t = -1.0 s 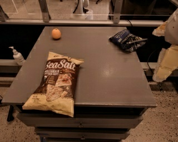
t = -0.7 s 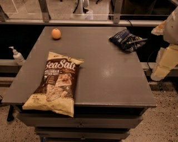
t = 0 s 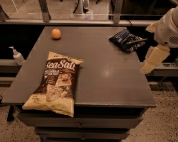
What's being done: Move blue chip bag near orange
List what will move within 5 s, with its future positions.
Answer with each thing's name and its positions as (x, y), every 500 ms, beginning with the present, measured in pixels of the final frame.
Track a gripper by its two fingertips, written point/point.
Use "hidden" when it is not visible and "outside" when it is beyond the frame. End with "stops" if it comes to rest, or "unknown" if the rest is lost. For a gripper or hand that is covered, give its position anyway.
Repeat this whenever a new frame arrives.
blue chip bag: (127, 41) (127, 41) (127, 41) (127, 41) (127, 41) (125, 40) (121, 38) (116, 39) (111, 39) (106, 35) (103, 31)
robot gripper: (143, 72)/(147, 29) (140, 64)/(148, 25) (137, 57)/(150, 21) (134, 51)/(150, 21) (129, 48)/(146, 24) (125, 44)/(133, 32) (124, 41)/(128, 35) (122, 39)/(124, 35) (117, 37)/(119, 34) (112, 33)/(114, 31) (110, 29)/(111, 26)

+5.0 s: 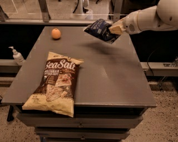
blue chip bag: (103, 31) (104, 26) (99, 21) (91, 17) (84, 19) (79, 21) (76, 23) (75, 24) (74, 25) (76, 29) (76, 29)
robot gripper: (110, 29)/(111, 26) (109, 25)/(111, 23) (104, 20)/(105, 18) (95, 17)/(97, 15) (89, 18)/(90, 16) (84, 19)/(85, 17) (81, 21)/(82, 19) (79, 22)/(81, 19) (78, 22)/(80, 20) (74, 28)/(84, 16) (74, 32)/(88, 12)

